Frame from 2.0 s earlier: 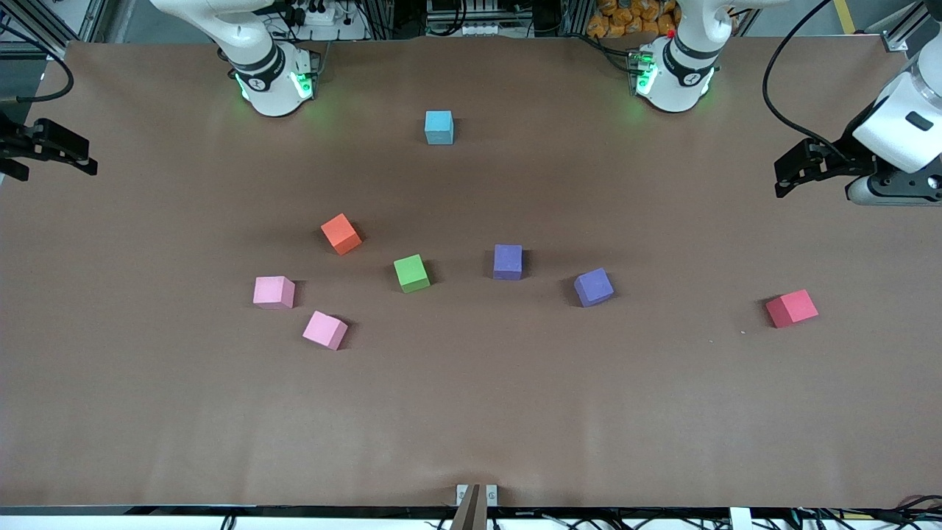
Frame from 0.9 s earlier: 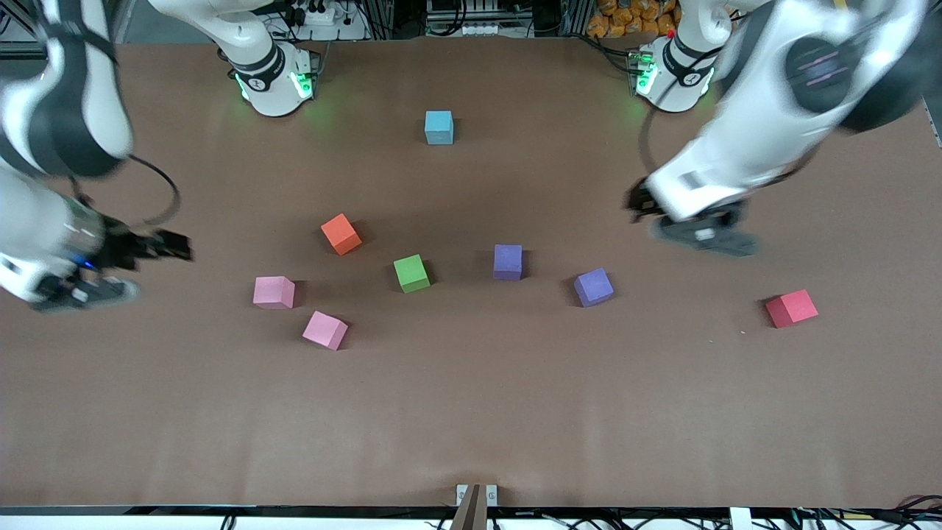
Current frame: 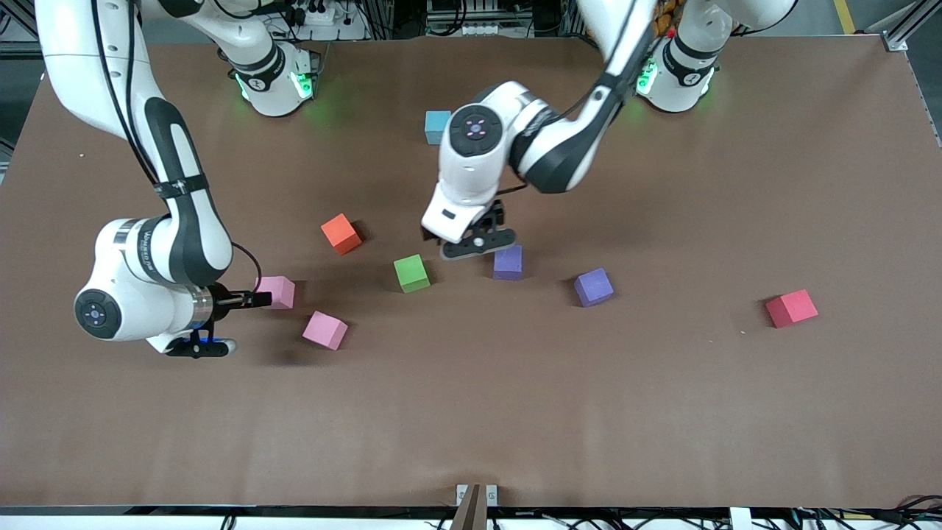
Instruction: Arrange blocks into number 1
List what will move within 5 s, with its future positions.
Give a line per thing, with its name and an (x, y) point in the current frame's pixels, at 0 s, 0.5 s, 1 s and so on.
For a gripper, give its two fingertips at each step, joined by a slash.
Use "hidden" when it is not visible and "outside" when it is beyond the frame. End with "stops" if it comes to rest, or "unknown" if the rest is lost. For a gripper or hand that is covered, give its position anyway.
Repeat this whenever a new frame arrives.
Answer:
pink block: (274, 292) (274, 292) (274, 292) (274, 292) (268, 297) (262, 303) (256, 301) (252, 293) (255, 273) (257, 253) (255, 228)
green block: (412, 272) (412, 272) (412, 272) (412, 272) (412, 273) (412, 274) (413, 275) (416, 265) (424, 229) (431, 193) (436, 184)
robot's left gripper: (439, 241)/(482, 231) (402, 256)/(442, 245) (390, 263)/(428, 253) (390, 269)/(427, 259) (391, 273)/(427, 262) (391, 276)/(427, 266) (392, 276)/(426, 267) (396, 268)/(420, 264) (413, 222)/(436, 223) (417, 188)/(438, 190) (423, 180)/(444, 183)
robot's right gripper: (231, 298)/(269, 297) (243, 297)/(281, 297) (247, 297)/(285, 297) (258, 291)/(294, 290) (267, 287)/(291, 287) (254, 299)/(279, 299) (242, 296)/(268, 295) (244, 293)/(270, 293) (244, 282)/(270, 282) (250, 248)/(275, 247) (247, 220)/(273, 218)

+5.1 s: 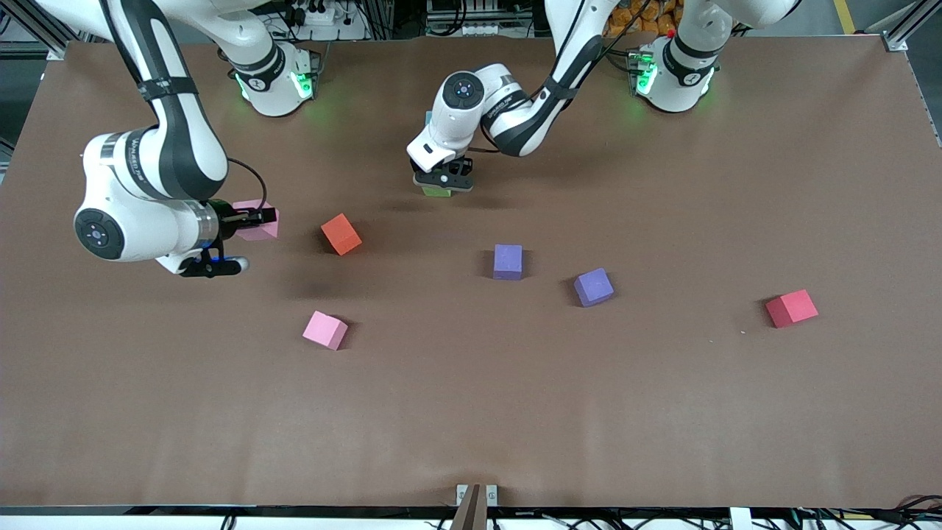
pink block: (255, 221) (260, 211) (262, 209) (265, 209) (265, 209) (271, 210) (309, 215) (359, 214) (406, 205) (431, 196) (437, 186)
green block: (437, 181) (438, 170) (436, 165) (438, 155) stops
robot's left gripper: (424, 177)/(444, 179) (424, 165)/(444, 167) (423, 162)/(443, 164) (425, 151)/(444, 153) (426, 150)/(448, 152) (403, 151)/(440, 152) (446, 197)/(486, 201) (482, 241)/(523, 246) (490, 273)/(531, 274) (485, 267)/(524, 266) (487, 265)/(525, 263)
robot's right gripper: (249, 215)/(274, 213) (252, 206)/(277, 204) (255, 205)/(280, 202) (257, 205)/(283, 202) (257, 205)/(283, 202) (263, 205)/(288, 201) (300, 218)/(325, 213) (349, 210)/(375, 207) (398, 198)/(422, 197) (424, 188)/(448, 187) (428, 182)/(452, 180)

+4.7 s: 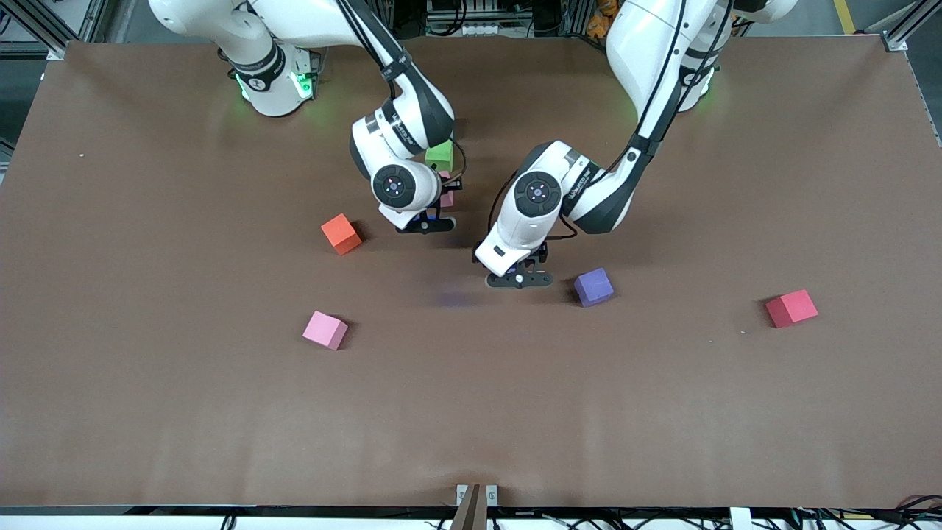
pink block: (437, 191) (437, 184) (437, 176) (438, 170) (438, 169) (437, 169) (437, 169) (437, 169) hidden hidden hidden
purple block: hidden hidden (508, 262) (515, 256) (534, 242) (534, 230) (514, 216) (479, 199) (449, 194) (441, 198) (436, 199)
robot's left gripper: (484, 264)/(523, 263) (488, 265)/(526, 263) (489, 262)/(517, 261) (500, 254)/(524, 253) (517, 243)/(543, 243) (521, 237)/(548, 236) (503, 219)/(529, 220) (475, 198)/(499, 201) (450, 196)/(471, 203) (442, 196)/(462, 205) (432, 197)/(453, 202)
robot's right gripper: (427, 185)/(451, 183) (426, 179)/(450, 177) (424, 170)/(448, 167) (428, 163)/(451, 160) (420, 162)/(454, 158) (404, 170)/(441, 164) (327, 228)/(369, 218) (263, 278)/(310, 268) (254, 308)/(299, 298) (282, 318)/(319, 333) (294, 319)/(328, 338)

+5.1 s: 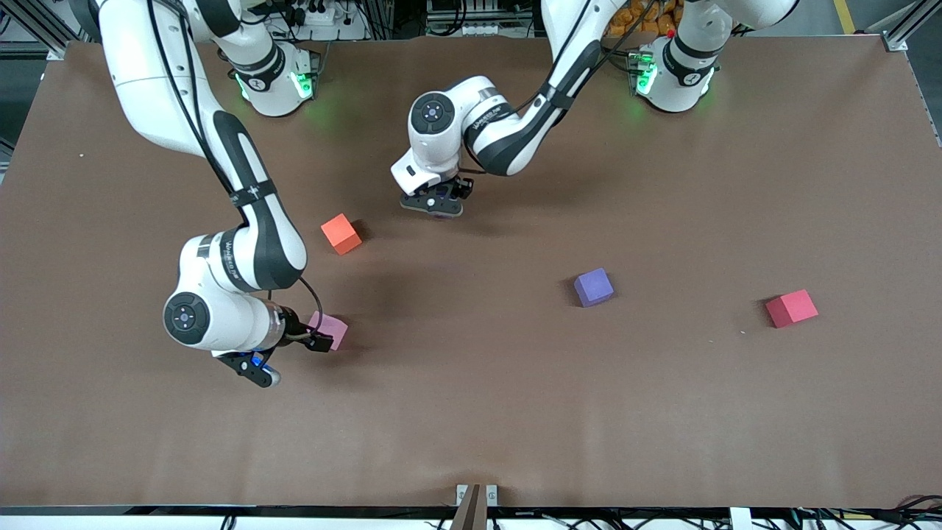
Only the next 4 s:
robot's left gripper: (430, 195)/(451, 199) (425, 189)/(446, 188) (424, 193)/(445, 192) (424, 186)/(446, 185) (420, 200)/(460, 198) (492, 244)/(537, 239) (563, 287)/(605, 275) (573, 297)/(613, 284) (632, 304)/(681, 302)
robot's right gripper: (296, 320)/(329, 340) (300, 326)/(334, 343) (305, 325)/(340, 340) (312, 324)/(339, 336) (316, 324)/(342, 334) (344, 288)/(373, 289) (342, 274)/(377, 273) (314, 279)/(359, 268) (257, 280)/(311, 264)

